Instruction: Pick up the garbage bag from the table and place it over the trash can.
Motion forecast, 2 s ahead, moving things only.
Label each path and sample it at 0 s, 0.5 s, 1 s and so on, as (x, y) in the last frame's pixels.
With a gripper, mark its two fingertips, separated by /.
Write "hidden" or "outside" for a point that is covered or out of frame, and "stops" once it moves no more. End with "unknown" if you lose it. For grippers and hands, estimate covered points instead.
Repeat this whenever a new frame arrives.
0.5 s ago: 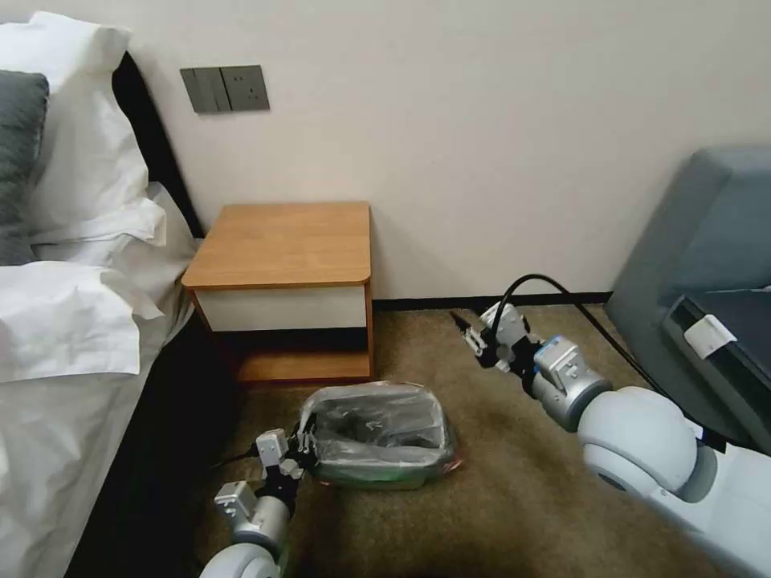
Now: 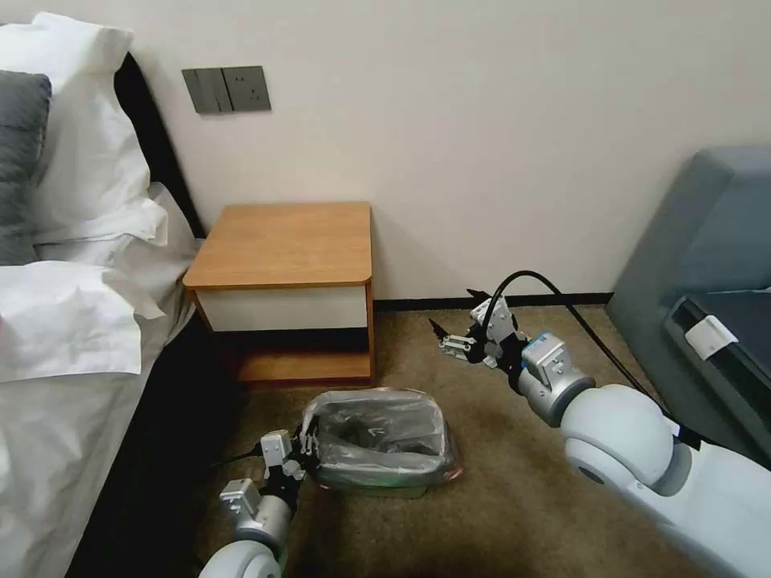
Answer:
robot's left gripper: (313, 420)/(319, 419) (296, 420)/(328, 416) (283, 415)/(331, 411) (255, 383)/(308, 375) (172, 437)/(238, 432)
robot's right gripper: (470, 292)/(431, 322) (472, 294)/(426, 330) (468, 299)/(421, 335) (495, 299)/(442, 327) (598, 418)/(532, 420)

